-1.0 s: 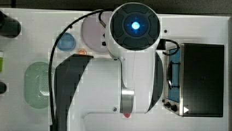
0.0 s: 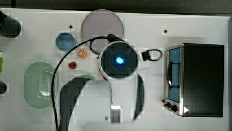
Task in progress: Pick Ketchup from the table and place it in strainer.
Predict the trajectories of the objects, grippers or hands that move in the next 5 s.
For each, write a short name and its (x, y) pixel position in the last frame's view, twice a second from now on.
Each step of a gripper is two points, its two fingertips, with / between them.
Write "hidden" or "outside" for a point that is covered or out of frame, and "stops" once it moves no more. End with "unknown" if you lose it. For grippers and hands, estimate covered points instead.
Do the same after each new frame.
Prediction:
red ketchup bottle: (106, 73) (106, 73) (106, 73) (106, 73) (106, 72) (106, 69) (104, 66) (79, 69) (47, 78) (37, 81) (41, 82)
gripper: (126, 71)/(107, 61) (120, 74)/(103, 73) (117, 72)/(101, 75) (118, 78)/(103, 81) (113, 77)/(103, 78) (116, 73)/(106, 75) (114, 71)/(102, 74) (88, 76)/(75, 78) (53, 85)/(41, 86) (41, 89)/(29, 88) (47, 91)/(30, 89)

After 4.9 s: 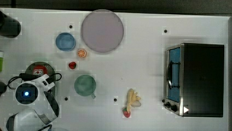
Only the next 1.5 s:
gripper: (45, 90)/(30, 89) (47, 86)/(28, 83) (70, 73)/(51, 66) (119, 74)/(102, 58)

